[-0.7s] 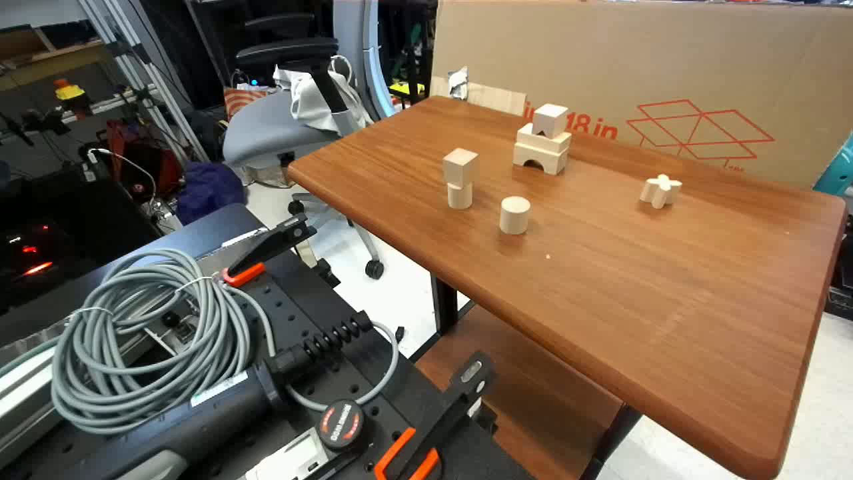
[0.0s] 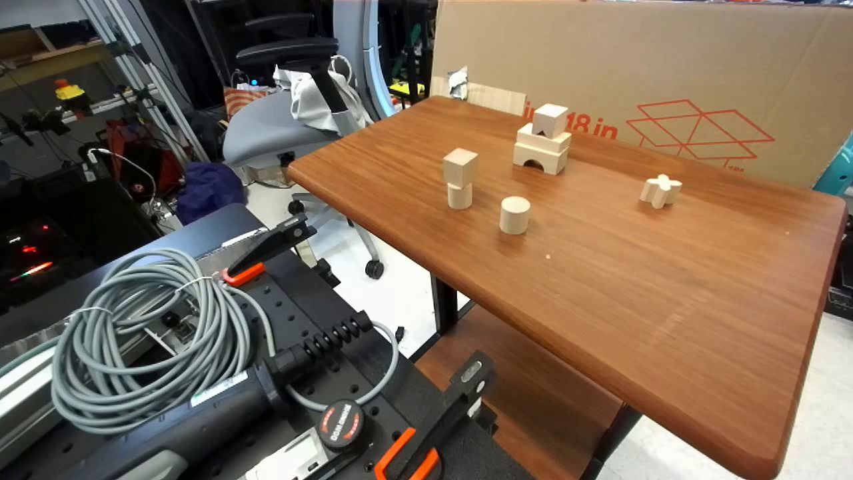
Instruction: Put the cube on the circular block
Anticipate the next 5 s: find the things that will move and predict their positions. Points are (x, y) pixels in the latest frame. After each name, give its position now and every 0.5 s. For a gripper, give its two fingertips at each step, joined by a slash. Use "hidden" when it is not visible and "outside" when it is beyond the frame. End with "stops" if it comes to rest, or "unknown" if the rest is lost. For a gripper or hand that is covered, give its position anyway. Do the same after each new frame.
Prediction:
gripper: outside outside outside outside outside (607, 21)/(518, 15) (605, 70)/(527, 59) (597, 92)/(525, 82) (583, 117)/(521, 106) (559, 126)/(534, 122) (556, 105)/(531, 103)

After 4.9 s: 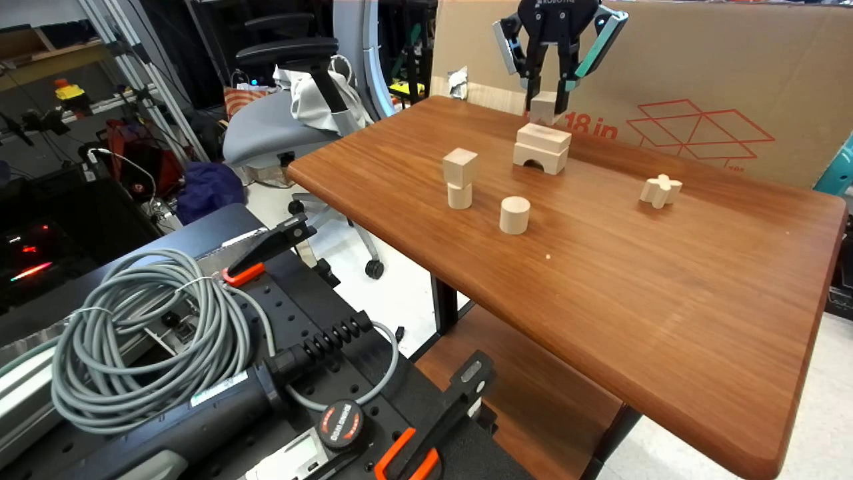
wooden cube with notch: (545, 108) (529, 115) (513, 121) (517, 144) (521, 161) (517, 172) (522, 184) (519, 186) stops
gripper: (558, 114)/(534, 111) (542, 92)/(515, 90) (531, 126)/(503, 122) (531, 155)/(502, 149) (537, 169)/(507, 163) (536, 178)/(505, 172) (541, 191)/(510, 185) (535, 194)/(505, 188) (532, 194)/(502, 188) (530, 199)/(501, 193) (540, 197)/(487, 187)

